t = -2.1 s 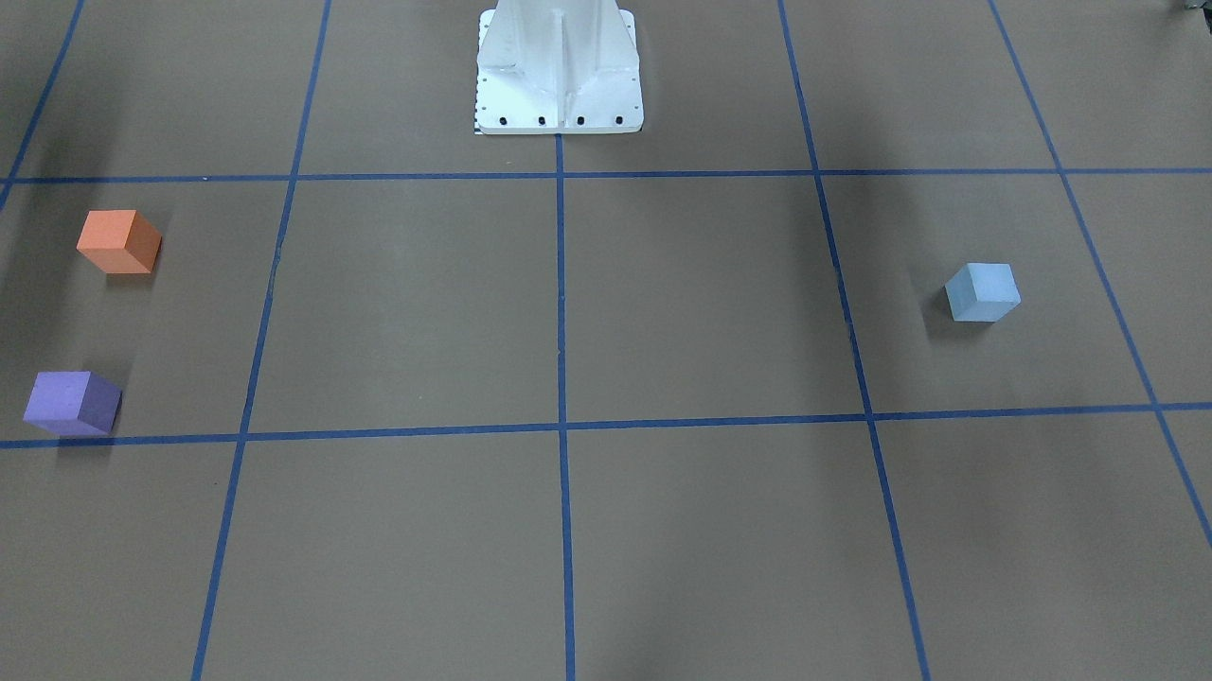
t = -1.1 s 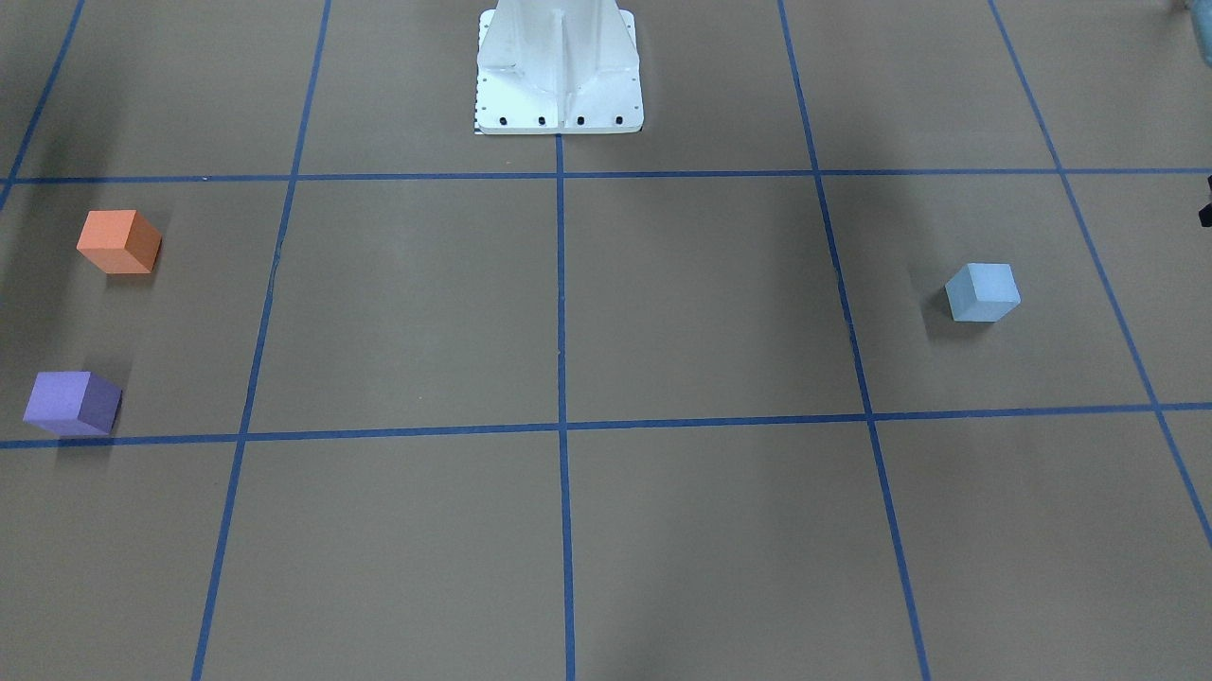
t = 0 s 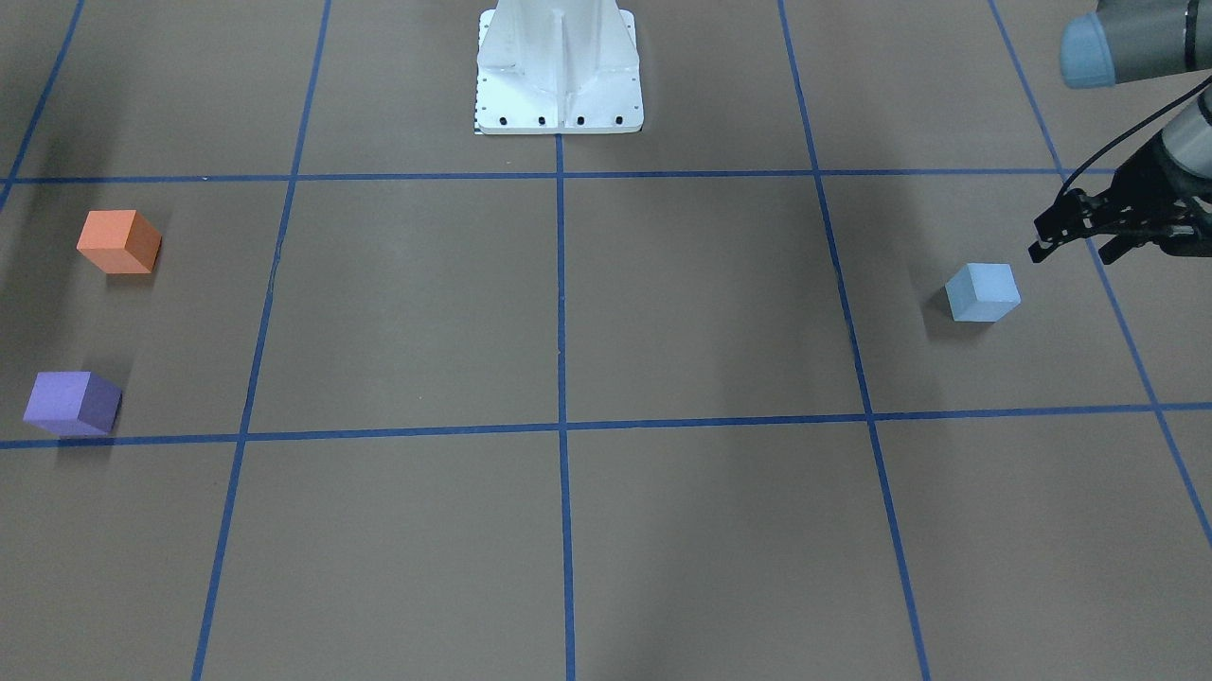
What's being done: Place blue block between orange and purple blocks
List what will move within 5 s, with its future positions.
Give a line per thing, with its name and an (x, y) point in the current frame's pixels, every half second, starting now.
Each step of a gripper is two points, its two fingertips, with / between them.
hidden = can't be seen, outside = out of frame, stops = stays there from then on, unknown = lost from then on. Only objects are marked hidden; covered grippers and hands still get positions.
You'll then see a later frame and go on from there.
light blue block: (983, 291) (983, 291) (983, 291) (983, 291) (956, 286) (912, 277) (862, 269) (742, 279) (622, 289) (562, 306) (555, 319)
robot's left gripper: (1098, 261)/(1033, 259) (1049, 280)/(986, 282) (1034, 289)/(972, 291) (1015, 288)/(954, 288) (995, 288)/(953, 288) (962, 272)/(924, 271) (870, 256)/(829, 256) (723, 241)/(681, 241) (614, 265)/(570, 268) (576, 303)/(535, 306) (575, 314)/(535, 316)
robot's right gripper: outside outside outside outside outside outside outside outside outside (92, 199)/(6, 214) (192, 179)/(97, 189)

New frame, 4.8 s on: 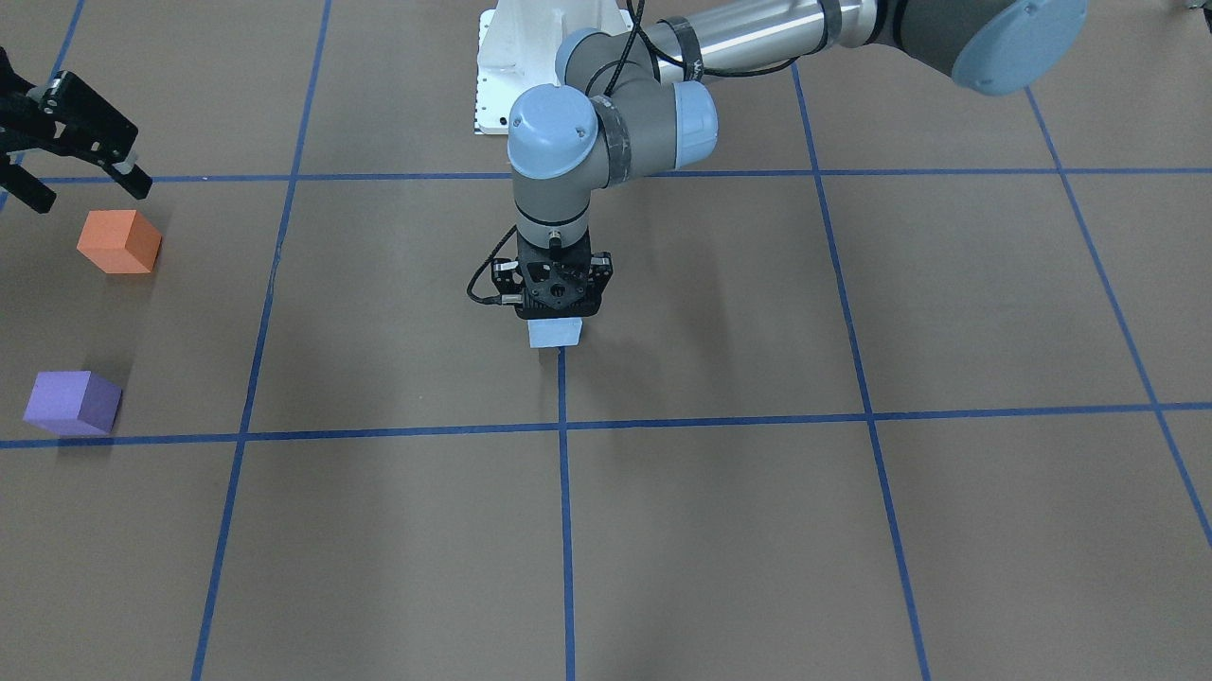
light blue block: (555, 318) (555, 320) (555, 322) (555, 322) (555, 322) (555, 322) (555, 322) (555, 322) (553, 310) (551, 299) (365, 311)
robot's left gripper: (573, 311)/(533, 313) (582, 314)/(532, 316) (595, 315)/(528, 319) (673, 314)/(602, 316) (819, 313)/(748, 312) (953, 311)/(878, 308) (997, 313)/(920, 309) (1016, 313)/(939, 310) (1073, 303)/(995, 307) (1125, 305)/(1045, 316) outside/(1184, 296)
robot's right gripper: (145, 192)/(55, 206) (250, 168)/(154, 177) (339, 152)/(245, 163) (427, 151)/(338, 161) (531, 206)/(450, 215) (590, 293)/(518, 298) (587, 313)/(520, 317) (584, 318)/(519, 322) (583, 329)/(536, 332) (569, 305)/(525, 308) (443, 280)/(393, 283)

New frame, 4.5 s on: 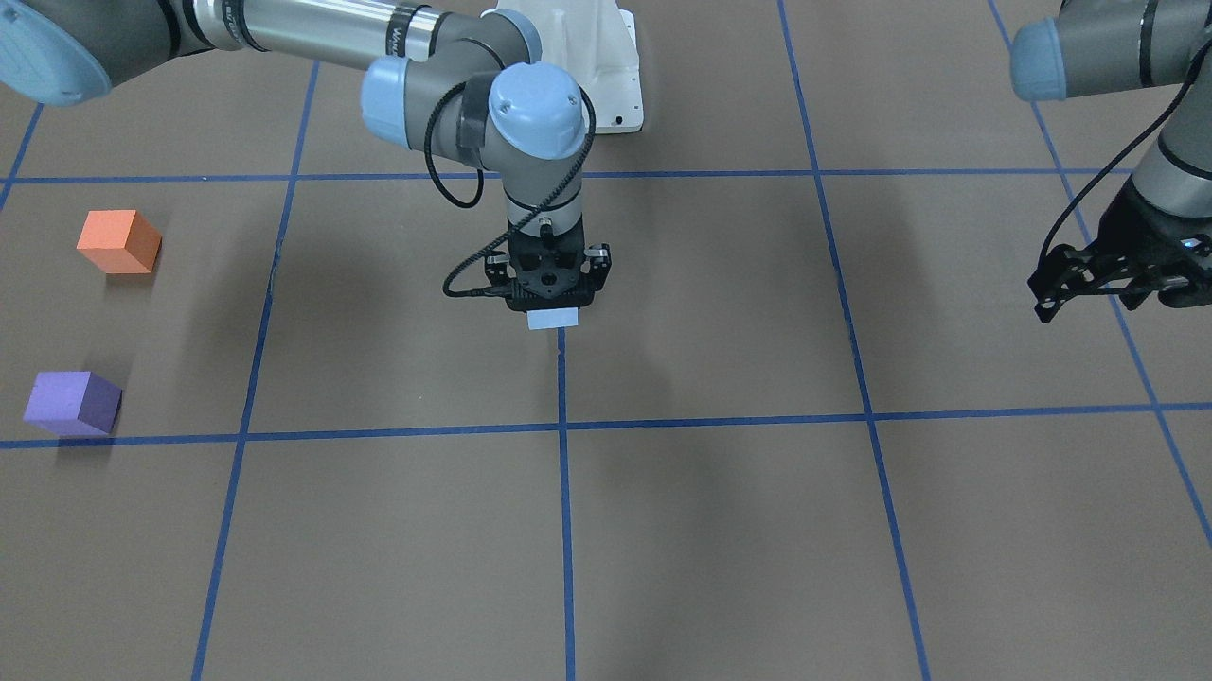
light blue block: (551, 299) (365, 311) (178, 323) (66, 327) (43, 323) (95, 309) (101, 313) stops
robot's left gripper: (1125, 305)/(1045, 316) outside/(1184, 296) outside outside outside outside outside outside outside outside outside
robot's right gripper: (569, 305)/(525, 308) (443, 280)/(393, 283) (242, 322)/(184, 329) (64, 324)/(5, 332) (72, 326)/(21, 329) (126, 315)/(79, 317) (134, 318)/(87, 319) (130, 324)/(82, 324) (124, 320)/(51, 320) (32, 297)/outside outside

